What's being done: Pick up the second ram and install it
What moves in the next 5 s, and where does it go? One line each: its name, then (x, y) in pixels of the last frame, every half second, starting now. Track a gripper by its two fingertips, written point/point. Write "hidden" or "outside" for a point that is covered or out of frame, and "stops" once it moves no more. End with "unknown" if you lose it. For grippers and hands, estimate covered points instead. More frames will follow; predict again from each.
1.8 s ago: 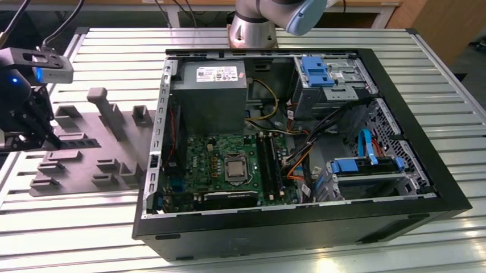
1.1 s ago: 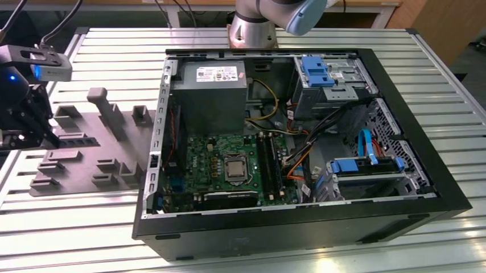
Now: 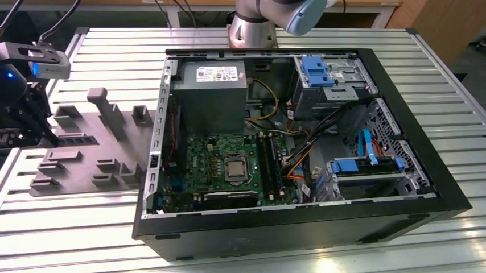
blue RAM stick: (57, 143) (56, 142) (56, 142) (55, 141) (55, 140) (54, 139) (53, 138) (50, 135) (48, 133) (46, 130) (40, 123)
gripper: (59, 154)/(58, 156) (58, 154)/(58, 156) (58, 153)/(57, 155) (57, 153)/(57, 155) (56, 152)/(56, 154) (56, 151)/(55, 153) (55, 150)/(54, 152) (51, 147)/(51, 150) (49, 145)/(48, 147) (46, 143)/(45, 145) (43, 140)/(42, 142)

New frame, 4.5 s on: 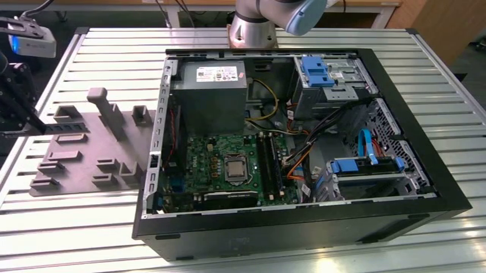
blue RAM stick: (46, 130) (40, 123) (34, 117) (29, 111) (19, 100) (14, 96) (14, 96) (24, 96) (34, 96) (44, 96) (54, 96)
gripper: (46, 143)/(45, 145) (43, 140)/(42, 142) (36, 134)/(35, 136) (28, 126)/(27, 128) (18, 117)/(17, 120) (16, 115)/(14, 117) (17, 115)/(15, 117) (25, 114)/(24, 117) (35, 114)/(34, 116) (45, 113)/(44, 116) (55, 113)/(54, 115)

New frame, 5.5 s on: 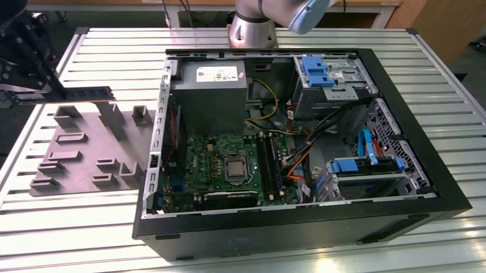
blue RAM stick: (65, 95) (75, 95) (86, 94) (96, 94) (105, 94) (113, 94) (122, 93) (130, 93) (138, 93) (146, 93) (155, 92)
gripper: (66, 112)/(65, 114) (77, 112)/(76, 114) (88, 111)/(87, 113) (98, 111)/(97, 113) (106, 110)/(105, 112) (114, 110)/(113, 112) (122, 109)/(121, 111) (130, 109)/(130, 111) (138, 108)/(138, 111) (146, 108)/(145, 110) (154, 108)/(153, 110)

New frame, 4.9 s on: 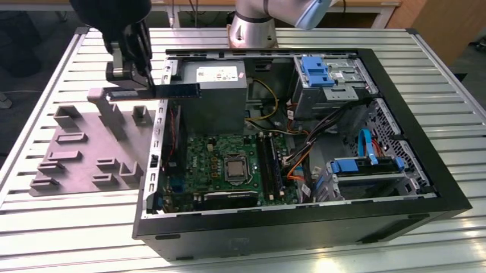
blue RAM stick: (153, 93) (162, 92) (171, 92) (177, 92) (183, 91) (189, 91) (195, 91) (202, 91) (212, 90) (219, 90) (227, 90)
gripper: (152, 108)/(152, 110) (160, 107)/(160, 109) (168, 107)/(168, 109) (174, 106)/(174, 108) (180, 106)/(180, 108) (186, 106)/(186, 108) (191, 105)/(191, 108) (199, 105)/(199, 107) (207, 105)/(207, 107) (216, 104)/(216, 106) (224, 104)/(224, 106)

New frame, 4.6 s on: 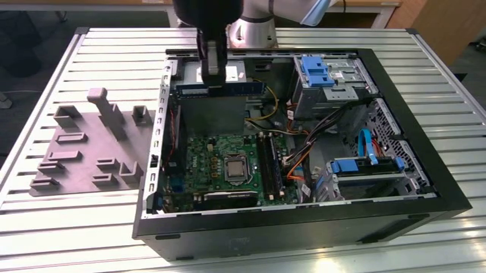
blue RAM stick: (221, 90) (229, 90) (236, 90) (244, 90) (247, 89) (247, 89) (247, 90) stops
gripper: (217, 104)/(217, 106) (226, 104)/(226, 106) (236, 103)/(236, 105) (241, 103)/(241, 105) stops

